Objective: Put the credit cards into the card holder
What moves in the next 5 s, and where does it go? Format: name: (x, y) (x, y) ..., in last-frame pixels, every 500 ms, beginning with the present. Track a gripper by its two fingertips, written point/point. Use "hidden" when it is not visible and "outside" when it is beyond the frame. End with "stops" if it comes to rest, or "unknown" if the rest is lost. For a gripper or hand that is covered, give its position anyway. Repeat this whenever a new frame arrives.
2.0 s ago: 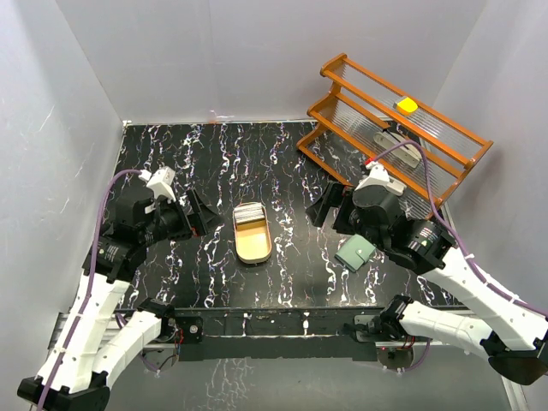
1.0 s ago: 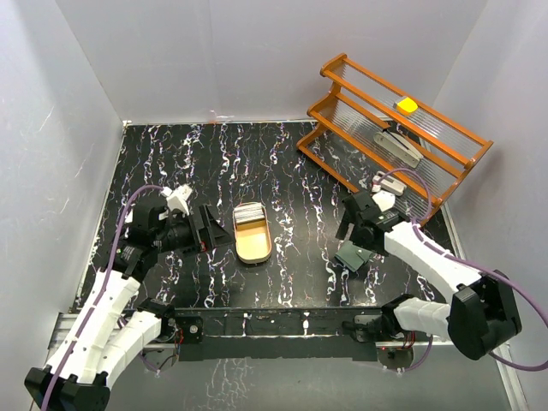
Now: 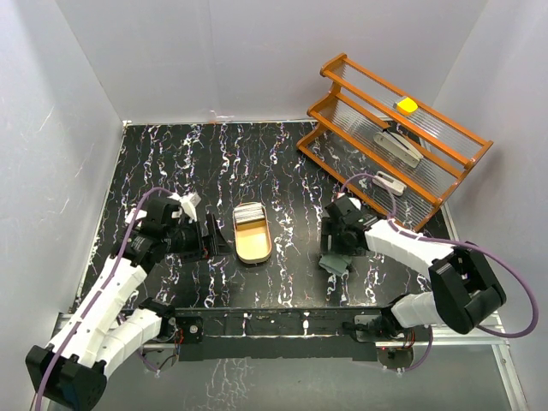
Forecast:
green card holder: (337, 258) (317, 271) (301, 283) (301, 283) (301, 283) (301, 283) (303, 282) (295, 284) (289, 284) stops
robot's left gripper: (210, 256)/(232, 250) (207, 250)/(230, 244) (204, 252)/(229, 246) (205, 255)/(230, 248) (211, 254)/(232, 246) (211, 262)/(234, 253) (211, 261)/(233, 251) (220, 258)/(240, 245) (232, 266)/(247, 251) (238, 271)/(251, 255) (239, 271)/(256, 260)
robot's right gripper: (325, 252)/(348, 254) (296, 273)/(317, 269) (293, 274)/(313, 270) (300, 276)/(313, 275) (304, 279)/(313, 278) (306, 277)/(313, 276) (307, 277)/(312, 276) (299, 280)/(302, 279) (282, 280)/(285, 280) (268, 270)/(270, 270) (284, 281)/(293, 282)

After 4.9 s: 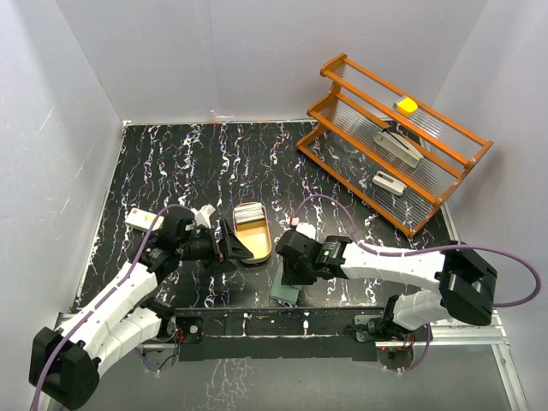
green card holder: (288, 285) (288, 285) (287, 285) (284, 285) (276, 285) (271, 284) (269, 286) (267, 286) stops
robot's left gripper: (236, 268)/(253, 255) (238, 275)/(257, 265) (235, 280)/(253, 270) (242, 281)/(256, 272) (252, 288)/(266, 280) (258, 291)/(269, 285) (260, 290)/(262, 289) (260, 290)/(261, 290) (260, 291)/(261, 290) (259, 291)/(261, 290) (248, 287)/(265, 280)
robot's right gripper: (283, 281)/(292, 281) (285, 280)/(296, 280) (290, 281)/(294, 281) (288, 281)/(291, 280) (278, 284)/(281, 284) (275, 283)/(278, 282) (287, 285)/(290, 284) (282, 288)/(293, 287) (276, 290)/(288, 290) (286, 283)/(289, 283) (283, 282)/(285, 282)

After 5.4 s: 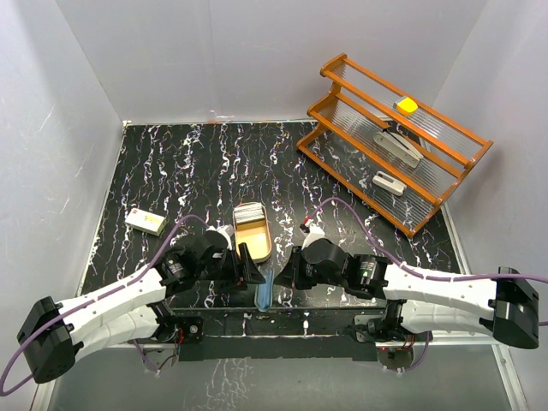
robot's left gripper: (247, 287)/(264, 280) (245, 291)/(259, 286) (247, 289)/(263, 282) (246, 291)/(261, 284) (243, 293)/(258, 287) (244, 292)/(254, 288) (243, 293)/(253, 288) (244, 296)/(254, 292) (256, 292)/(260, 289) stops
robot's right gripper: (275, 280)/(277, 280) (279, 278)/(281, 278) (274, 279)/(276, 279) (274, 278)/(276, 278) (298, 281)/(300, 281) (309, 287)/(312, 287) (313, 290)/(315, 290) (315, 292)/(318, 293) (314, 292)/(316, 293) (299, 277)/(310, 279) (269, 277)/(281, 277)

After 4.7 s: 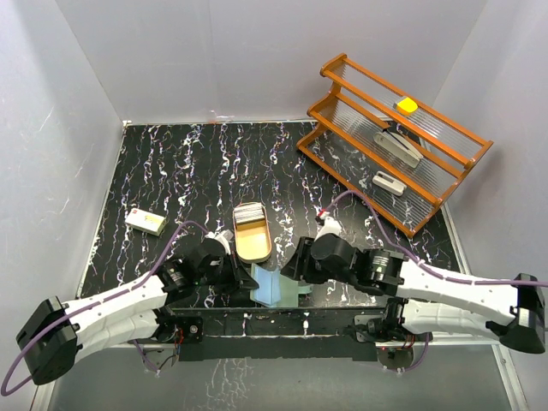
robot's right gripper: (282, 271)/(294, 272) (268, 278)/(276, 278) (276, 287)/(281, 287) (272, 287)/(280, 287) (258, 280)/(275, 281) (258, 279)/(273, 280) (259, 280)/(275, 281) (256, 279)/(274, 280) (257, 282)/(274, 283) (260, 282)/(277, 283) (269, 281)/(288, 282)

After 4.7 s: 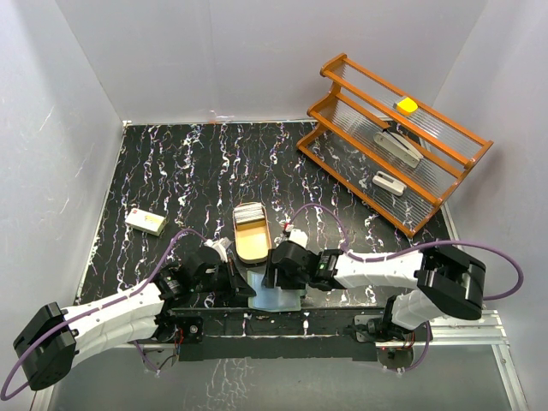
green card holder: (274, 291) (274, 291) (275, 289) (276, 287) (276, 283) (271, 282) (268, 281) stops
robot's left gripper: (254, 293)/(255, 293) (253, 294)/(255, 293) (251, 296)/(257, 293) (255, 291)/(256, 291) (257, 282)/(258, 281) (241, 289)/(249, 283) (214, 272)/(236, 260) (194, 228)/(219, 219) (216, 196)/(237, 201) (235, 193)/(252, 209) (236, 195)/(251, 218)
robot's right gripper: (264, 282)/(282, 283) (273, 281)/(292, 281) (281, 282)/(299, 282) (287, 275)/(305, 276) (275, 276)/(293, 277) (268, 281)/(284, 281) (266, 277)/(284, 277) (261, 277)/(282, 277) stops

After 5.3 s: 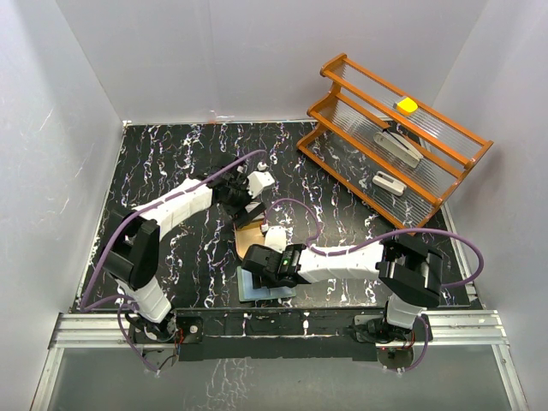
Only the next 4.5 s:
robot's left gripper: (235, 201)/(249, 224) (236, 199)/(249, 222) (236, 199)/(248, 221) (236, 195)/(247, 216) (235, 201)/(246, 224) (236, 194)/(247, 216) (236, 194)/(247, 216) (236, 192)/(249, 214) (231, 193)/(249, 212) (219, 211)/(242, 213)

